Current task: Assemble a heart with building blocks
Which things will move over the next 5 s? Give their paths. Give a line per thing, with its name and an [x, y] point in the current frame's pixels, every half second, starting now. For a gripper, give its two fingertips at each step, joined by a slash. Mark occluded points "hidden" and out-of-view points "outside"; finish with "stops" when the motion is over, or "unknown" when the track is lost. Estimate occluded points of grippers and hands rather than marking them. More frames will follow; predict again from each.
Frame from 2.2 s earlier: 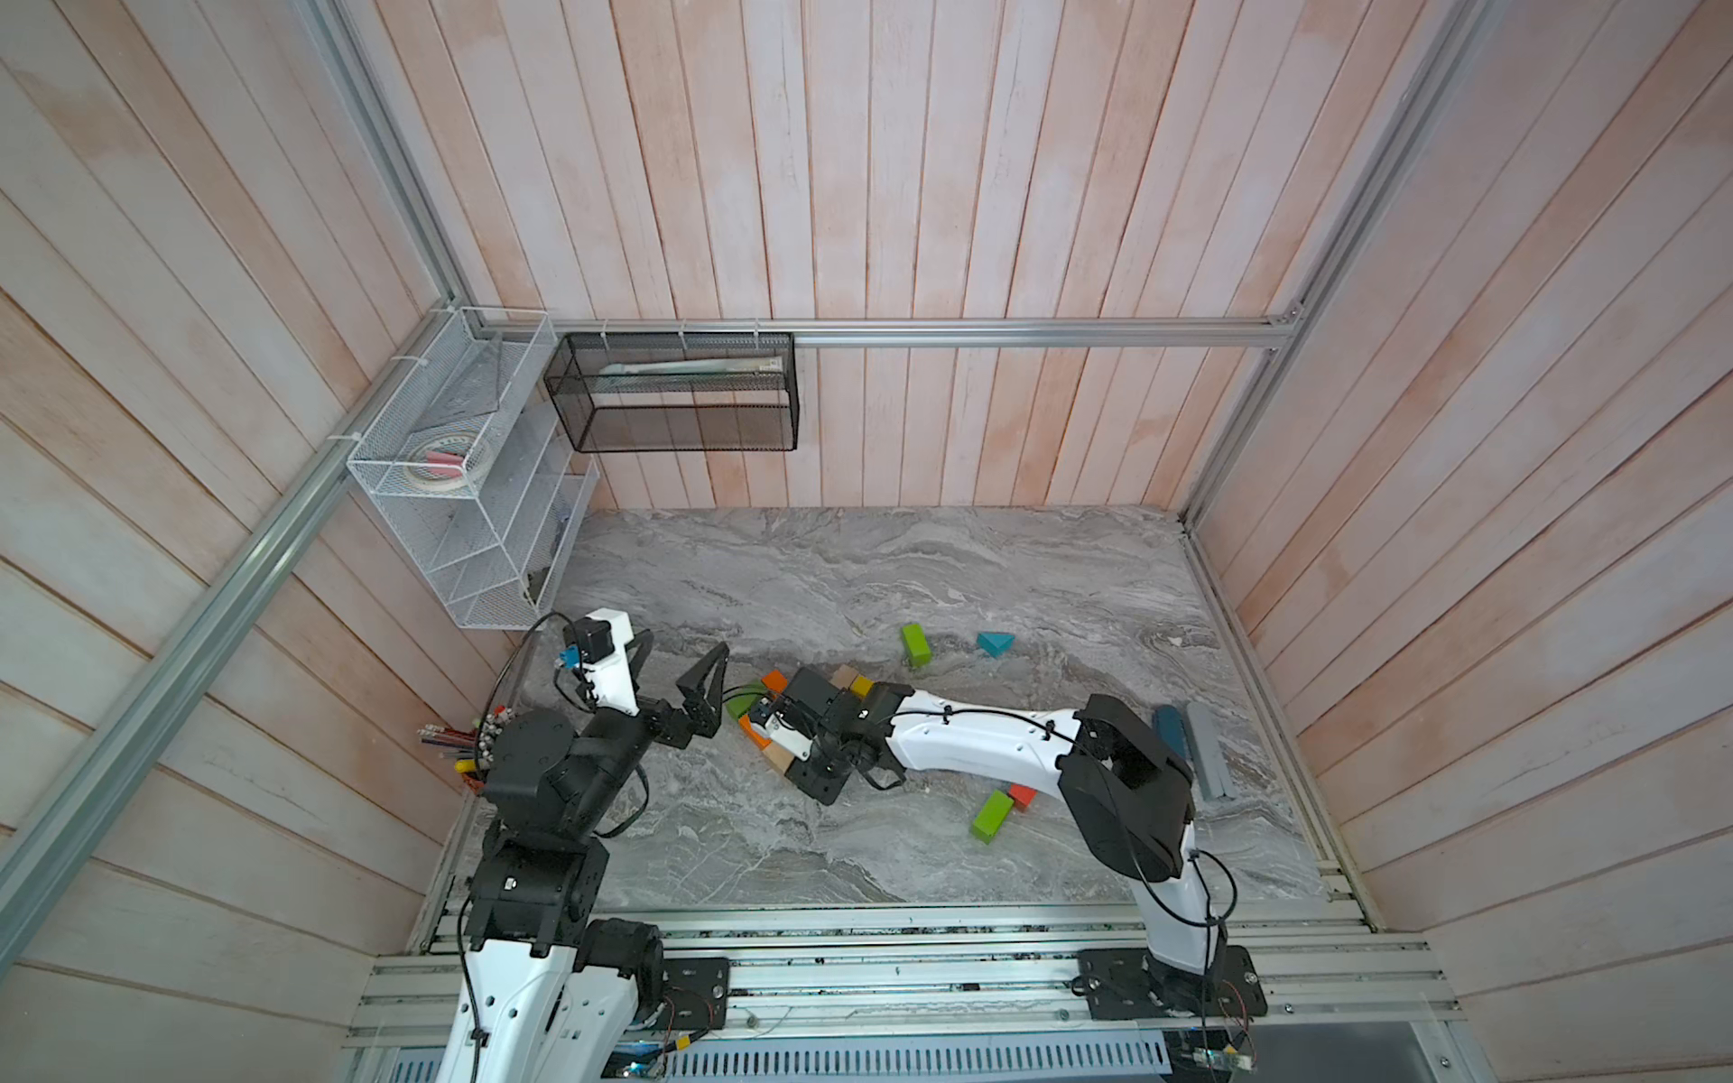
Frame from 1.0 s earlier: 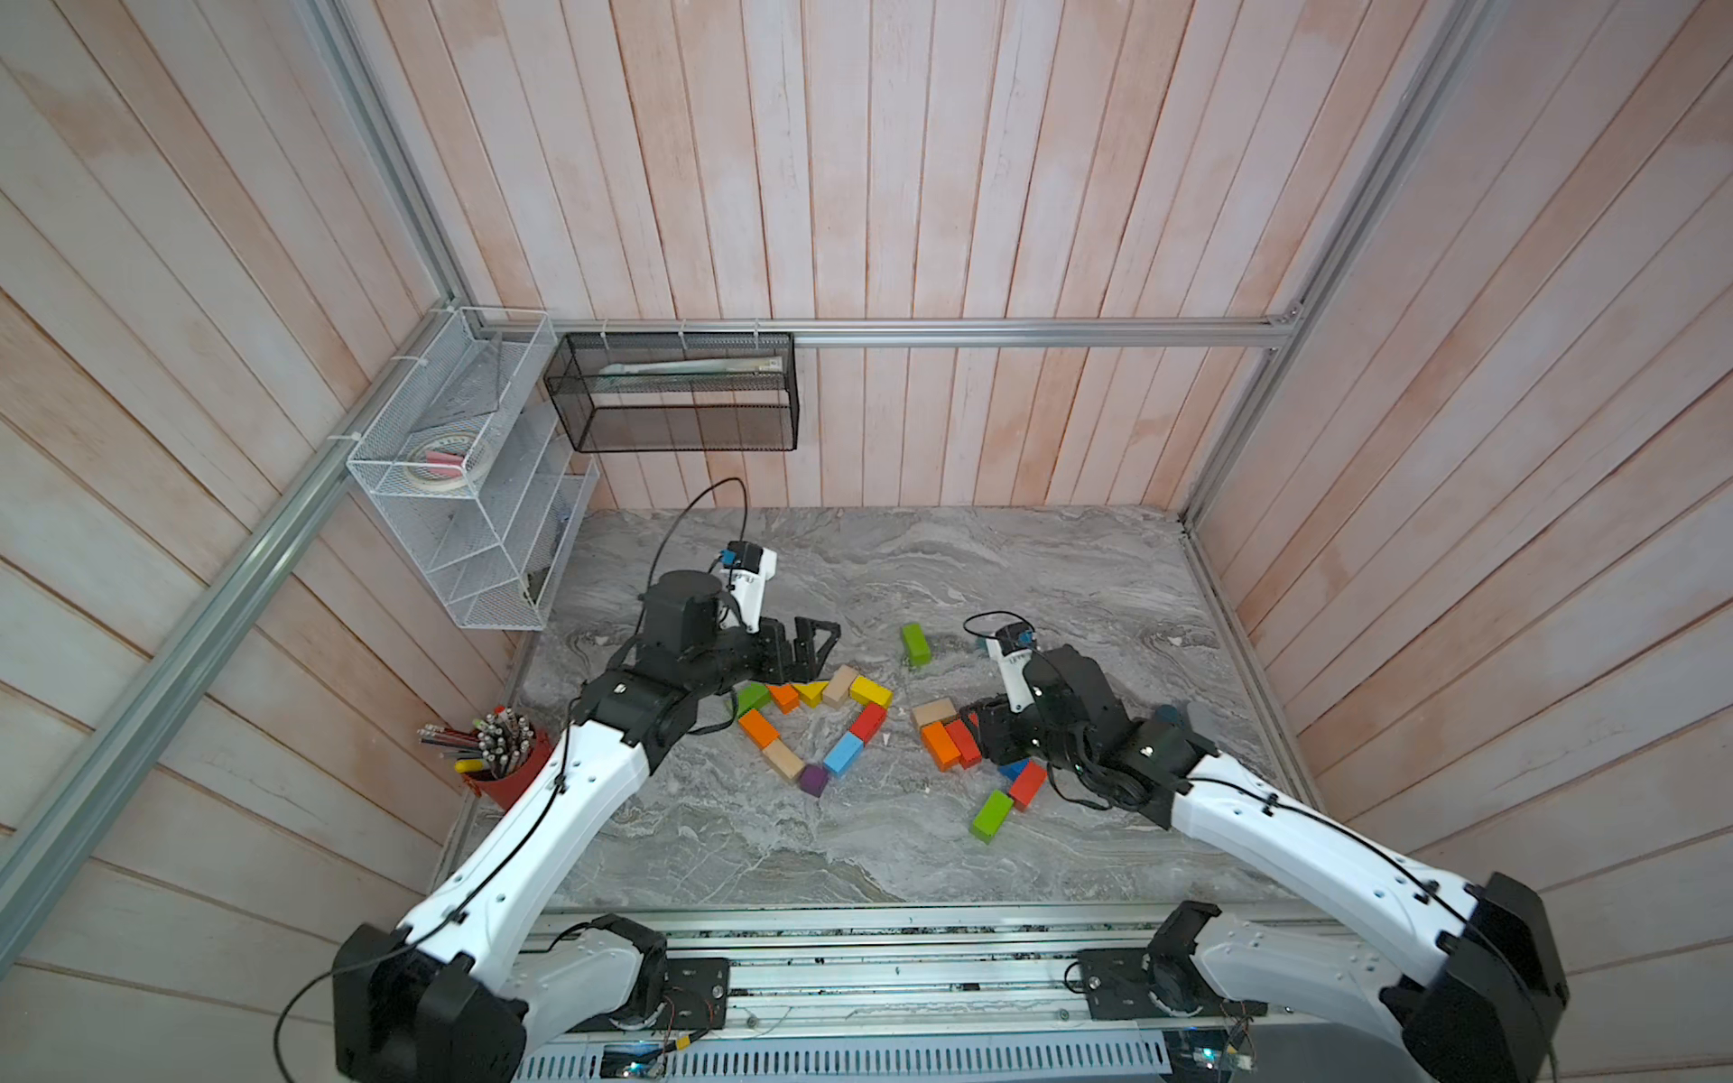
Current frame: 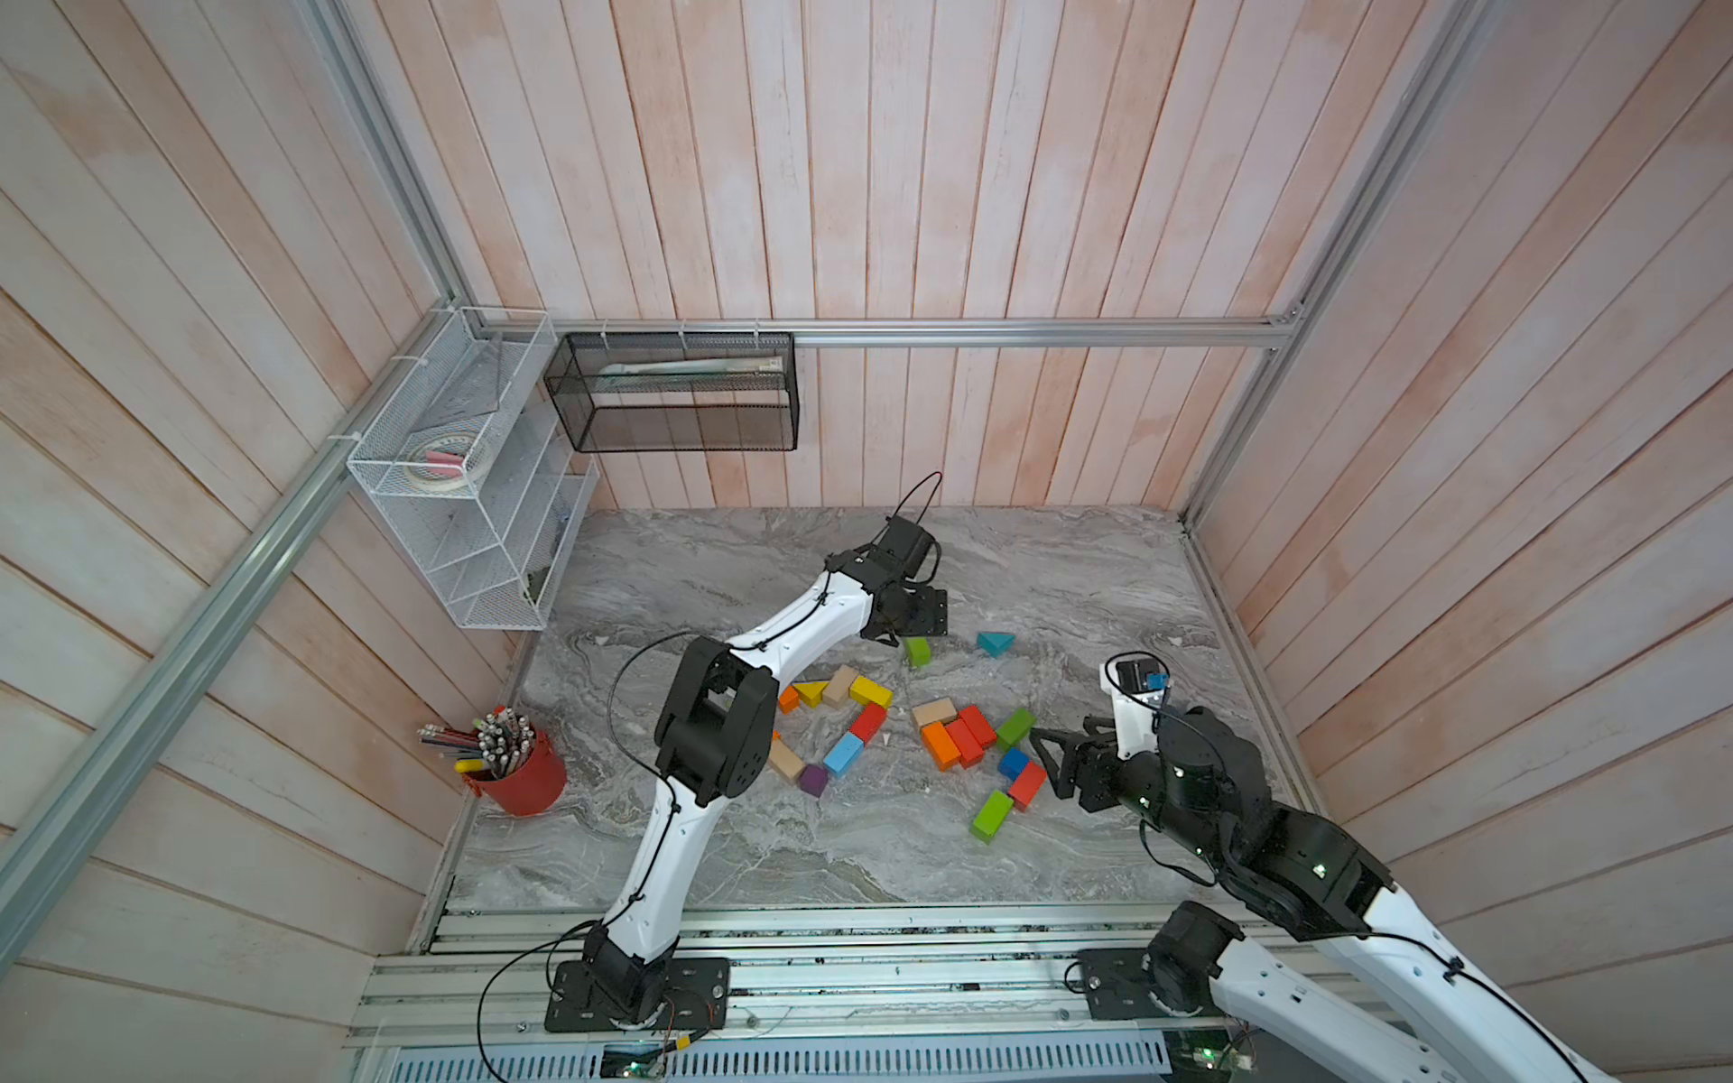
green block: [915, 644] [915, 644] [915, 644] hidden hidden hidden hidden hidden [965, 637] stops
robot's left gripper: [892, 625]/[943, 623] [859, 612]/[916, 605] [768, 545]/[819, 553] [753, 537]/[800, 556] [740, 528]/[783, 546] stops
robot's right gripper: [1032, 732]/[1083, 723] [988, 716]/[1034, 711] [934, 642]/[967, 633] [902, 618]/[929, 609] [901, 645]/[919, 636] [919, 644]/[932, 634] [946, 642]/[960, 632] stops

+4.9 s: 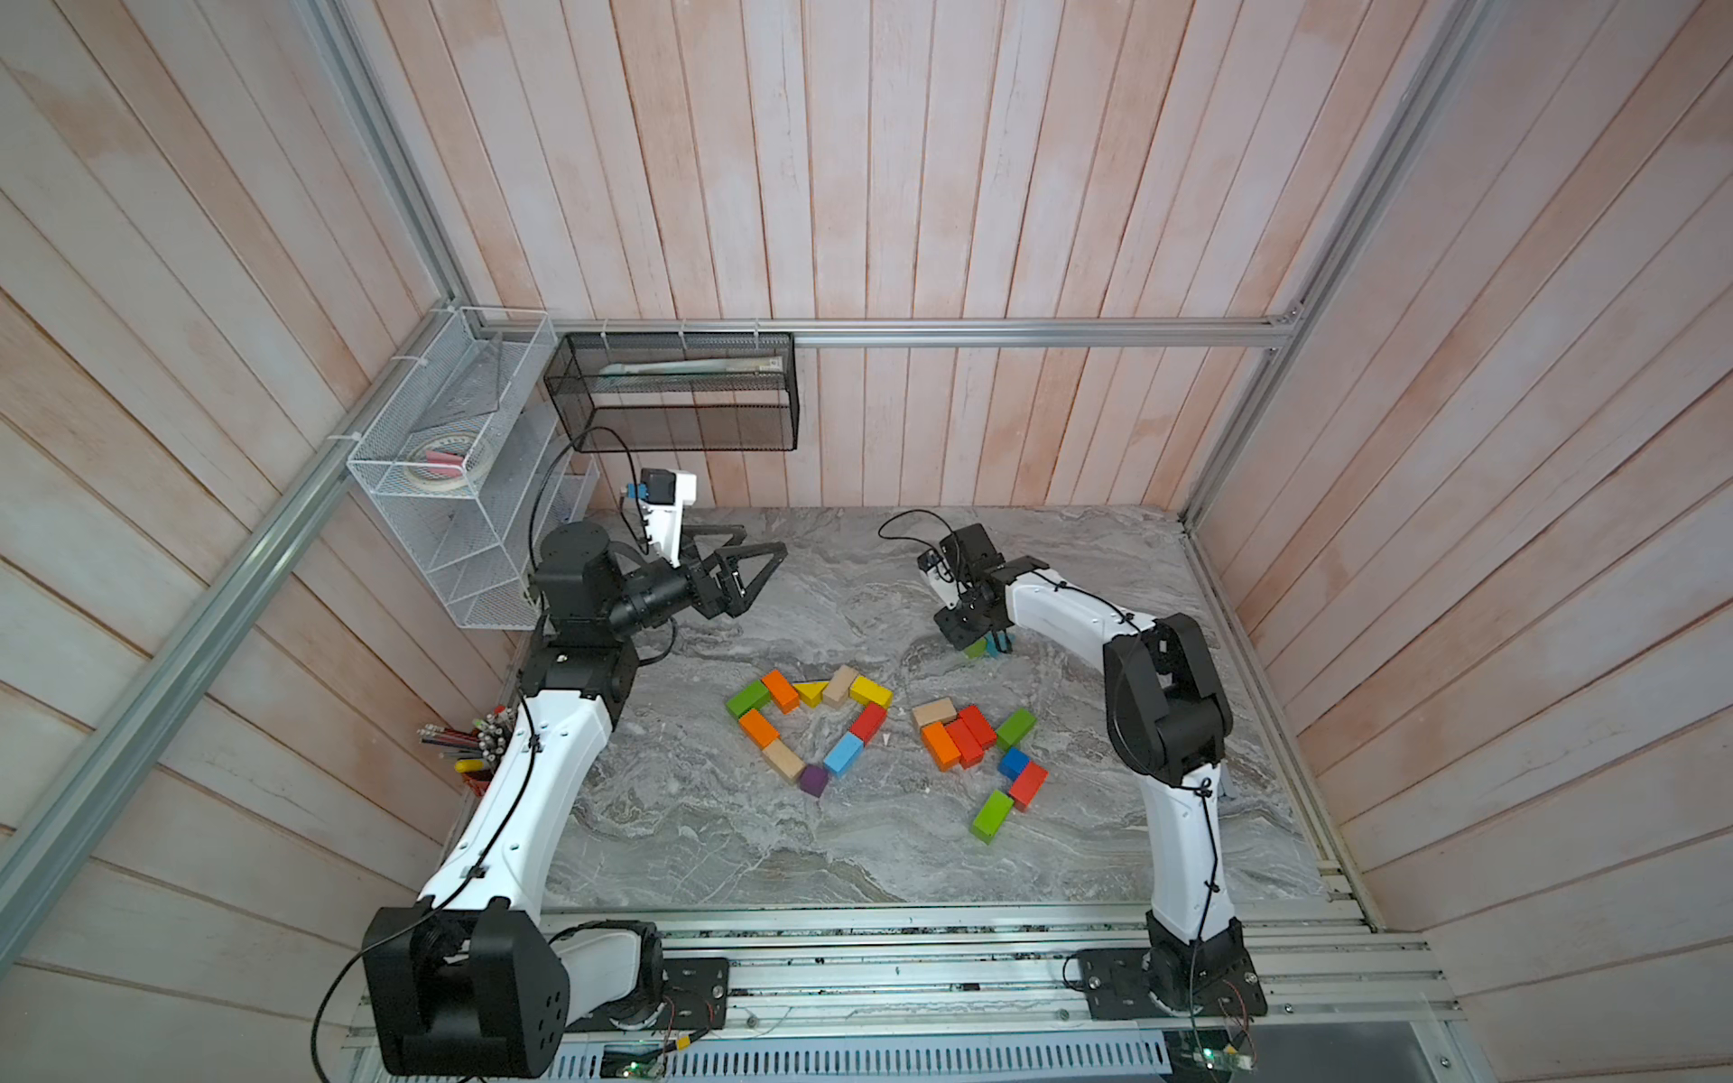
natural wood block: [934, 712] [934, 712] [934, 712] [934, 712] [934, 712] [934, 712] [939, 708] [977, 690] [1051, 676] [1041, 655] [1031, 645]
robot's right gripper: [951, 631]/[965, 620] [938, 633]/[964, 612] [920, 653]/[949, 635] [925, 720]/[965, 693] [928, 725]/[966, 699] [924, 710]/[949, 693] [919, 702]/[936, 692] [969, 664]/[987, 665] [1068, 653]/[1083, 665] [1054, 629]/[1065, 644] [1038, 624]/[1049, 640]

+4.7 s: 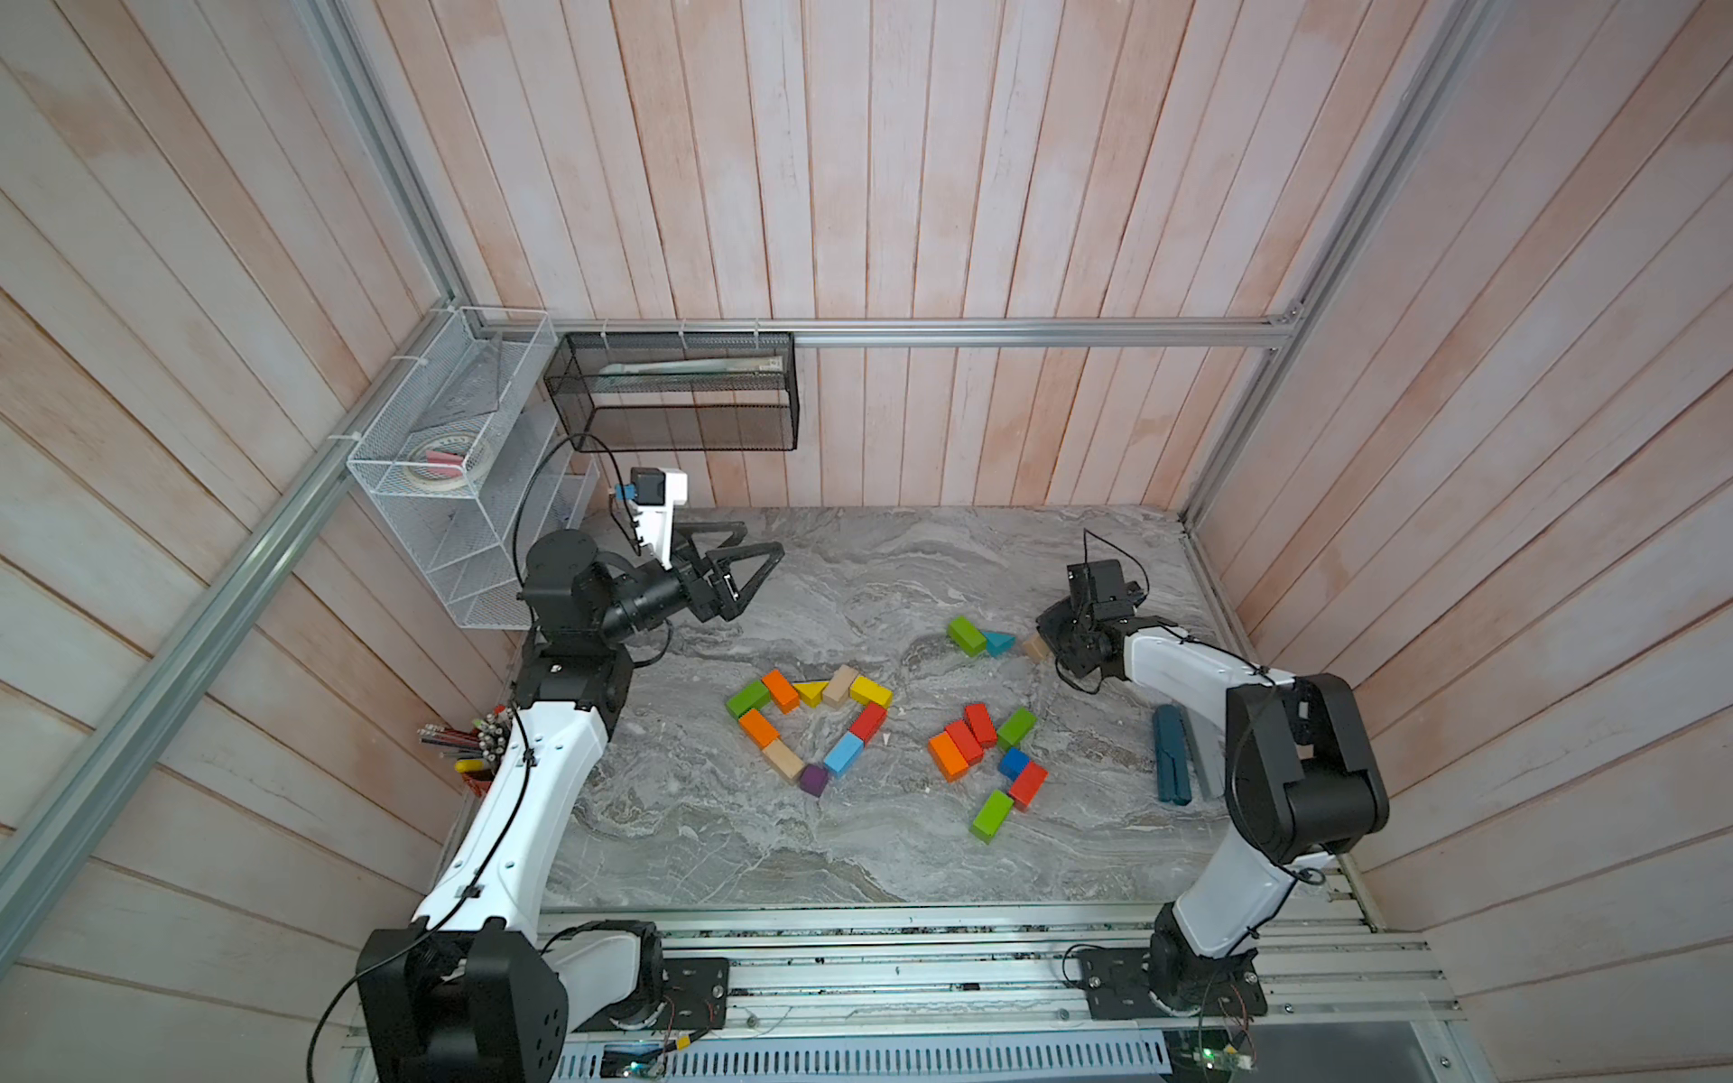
robot's right gripper: [1047, 626]/[1057, 641] [1034, 625]/[1045, 640] [1030, 630]/[1041, 644] [1027, 616]/[1042, 637] [1026, 609]/[1044, 622] [1035, 634]/[1054, 640] [1014, 607]/[1024, 608] [994, 617]/[1002, 618] [995, 622]/[1002, 622] [990, 626]/[997, 626] [994, 606]/[1002, 606]

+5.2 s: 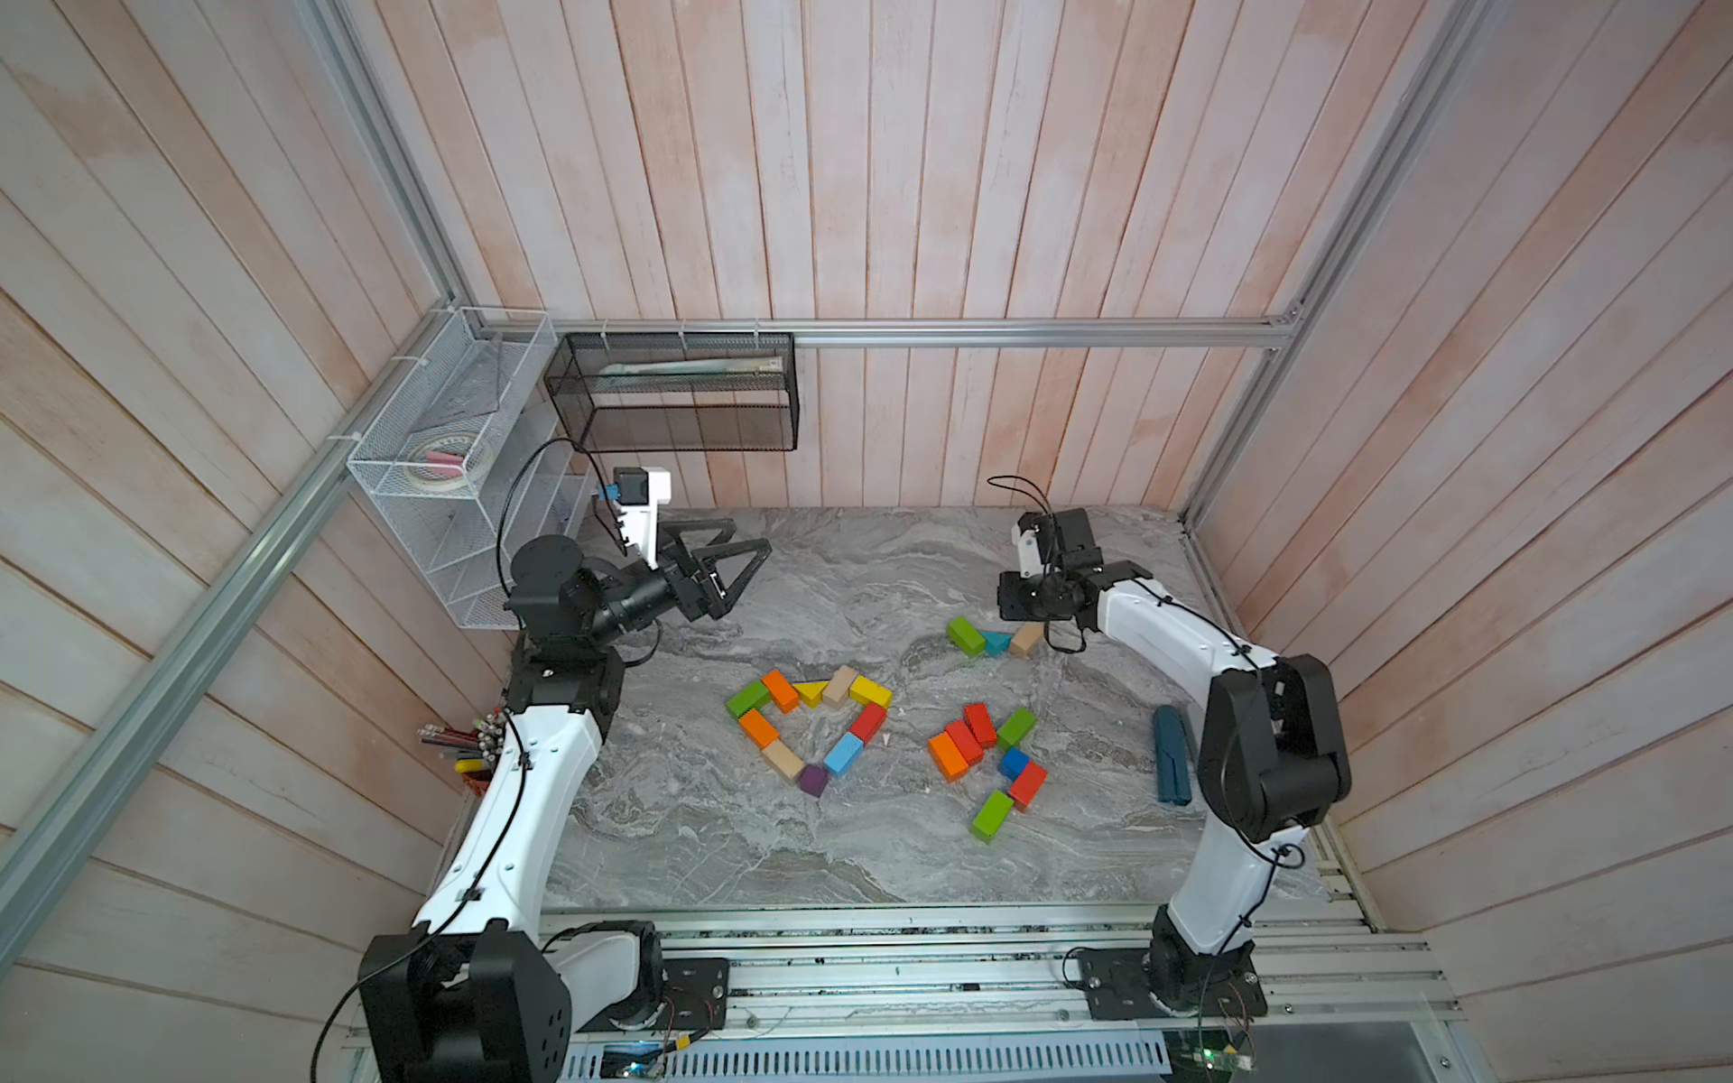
robot's left gripper: [733, 523]/[767, 544] [735, 572]/[779, 572] [693, 711]/[737, 682] [698, 683]/[730, 655] [717, 684]/[746, 658] [731, 686]/[759, 661] stops
robot's right gripper: [997, 600]/[1008, 600] [947, 683]/[962, 680] [849, 750]/[857, 746] [791, 793]/[795, 791] [794, 794]/[797, 792] [802, 790]/[804, 789] [784, 794]/[785, 793] [771, 780]/[772, 779] [776, 778]/[778, 777] stops

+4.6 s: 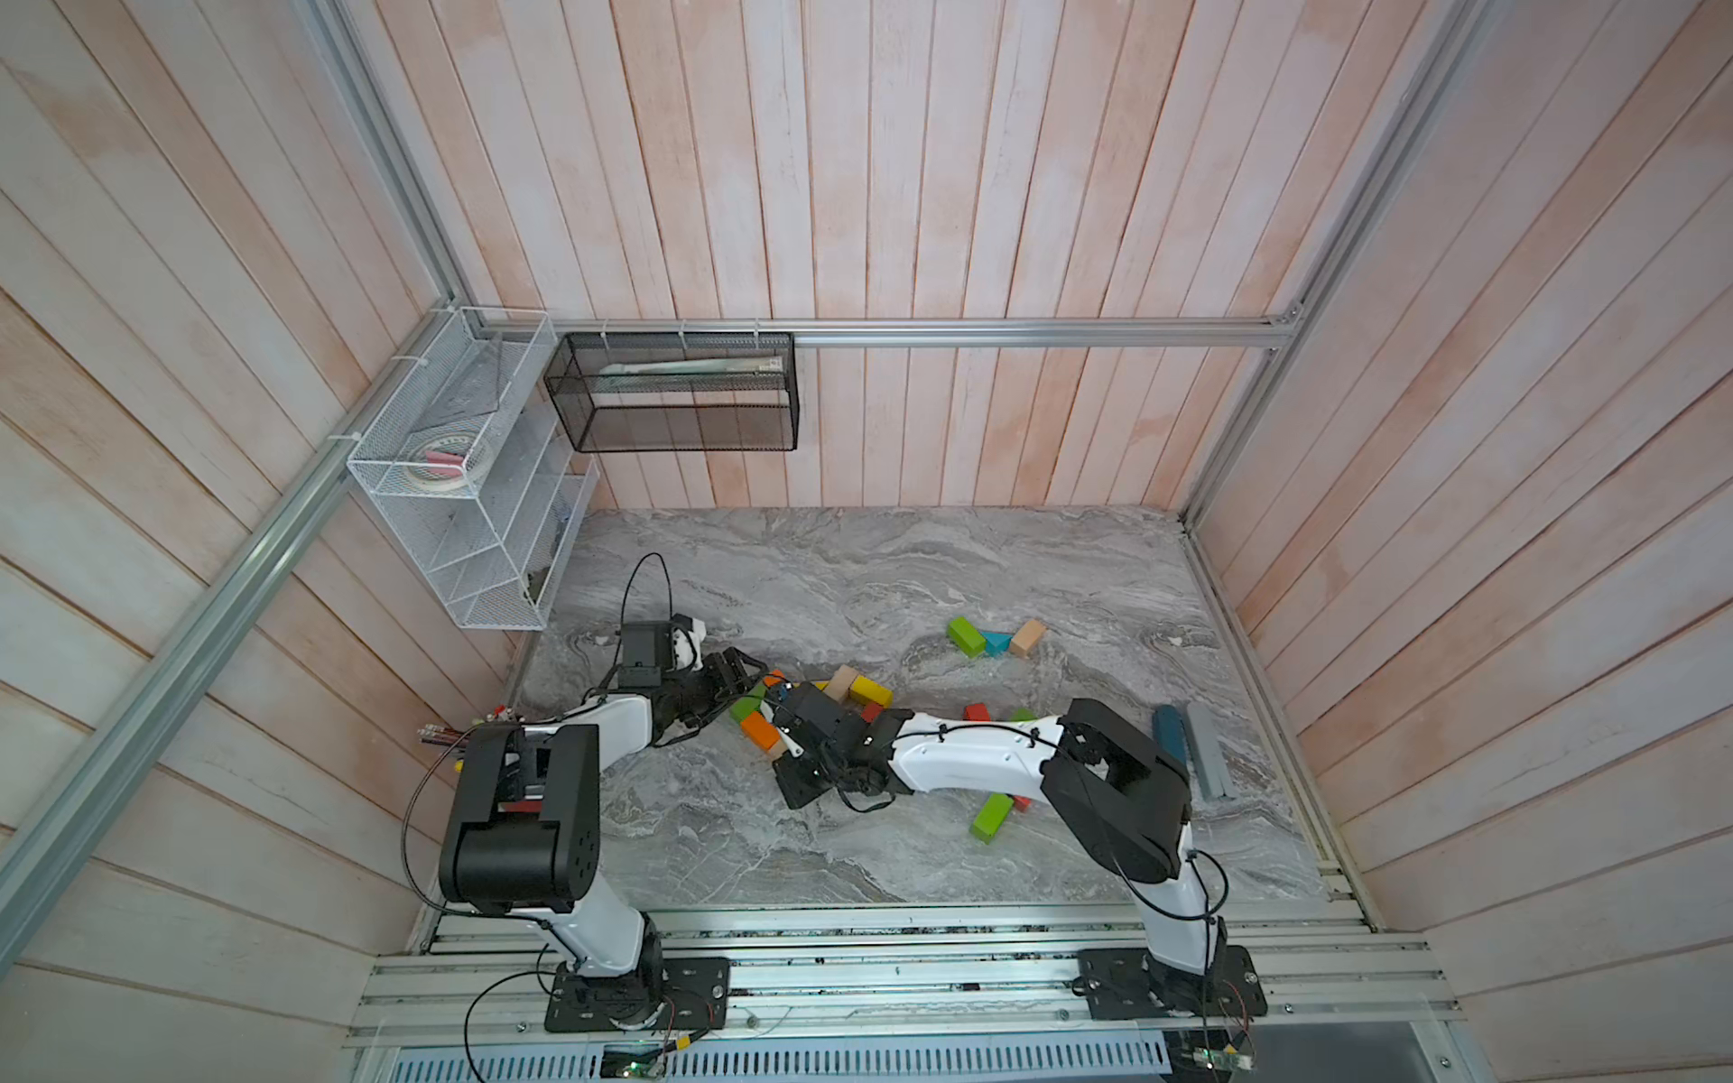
red block: [978, 723] hidden hidden [978, 723] [978, 723] [964, 703] [937, 666] [927, 657] [923, 655] [923, 655] hidden
robot's left gripper: [737, 693]/[767, 670] [732, 670]/[764, 645] [733, 598]/[770, 584] [762, 602]/[794, 601] [762, 599]/[794, 598] [762, 598]/[794, 598] [773, 615]/[815, 618] [816, 641]/[866, 651] [871, 648]/[920, 657] [904, 643]/[943, 654] [912, 649]/[936, 660]
robot's right gripper: [782, 775]/[783, 775] [783, 763]/[787, 762] [897, 716]/[908, 712] [978, 709]/[1003, 707] [967, 710]/[994, 706] [962, 702]/[979, 702] [930, 650]/[946, 655] [924, 639]/[952, 649] [972, 658]/[1007, 661] [1011, 686]/[1049, 680] [1023, 718]/[1062, 711]

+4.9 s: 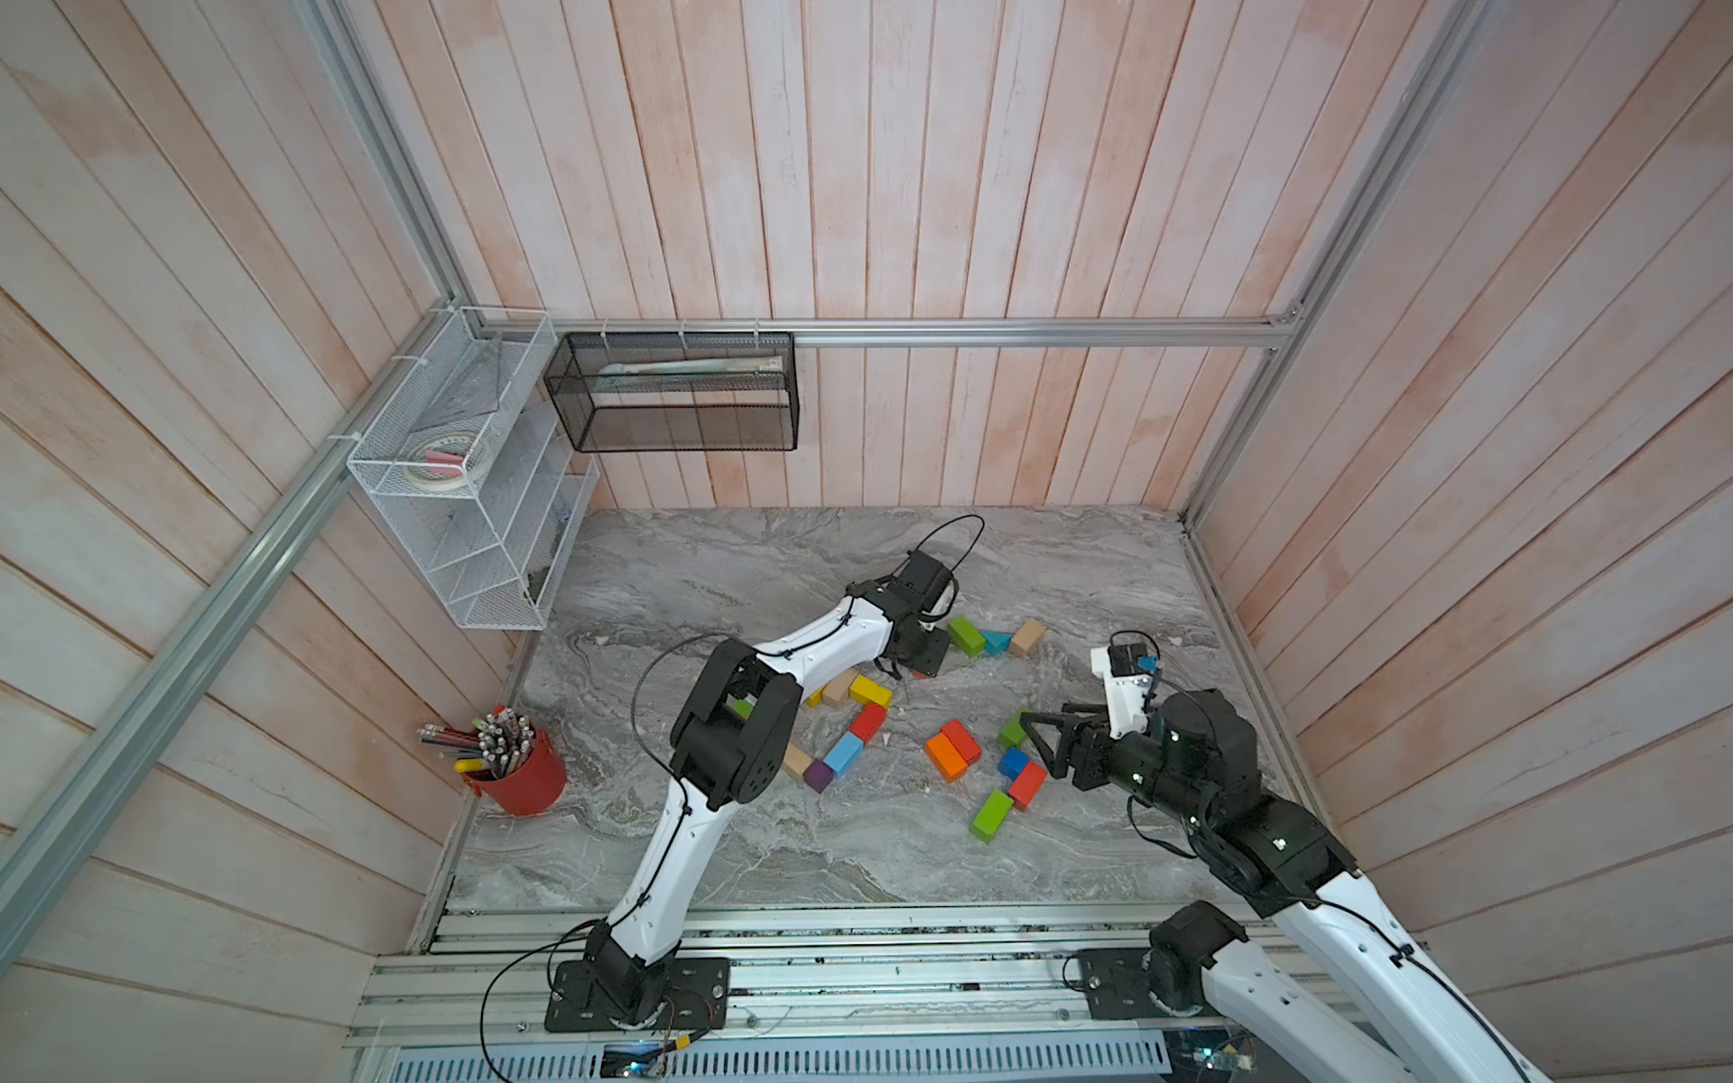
robot's left gripper: [908, 648]/[938, 660] [917, 651]/[930, 662] [922, 645]/[934, 658] [928, 638]/[939, 651] [929, 639]/[941, 651] [931, 637]/[943, 649] [918, 640]/[944, 666] [918, 581]/[966, 619] [889, 579]/[936, 608] [878, 568]/[926, 601] [860, 556]/[908, 587]
robot's right gripper: [1023, 718]/[1062, 710] [1026, 719]/[1063, 711] [1026, 720]/[1062, 713] [1026, 721]/[1061, 714] [1026, 721]/[1061, 714] [1026, 721]/[1061, 714] [1025, 720]/[1059, 716] [1025, 726]/[1061, 738] [1009, 712]/[1041, 725] [1008, 706]/[1023, 709] [1028, 702]/[1045, 699]

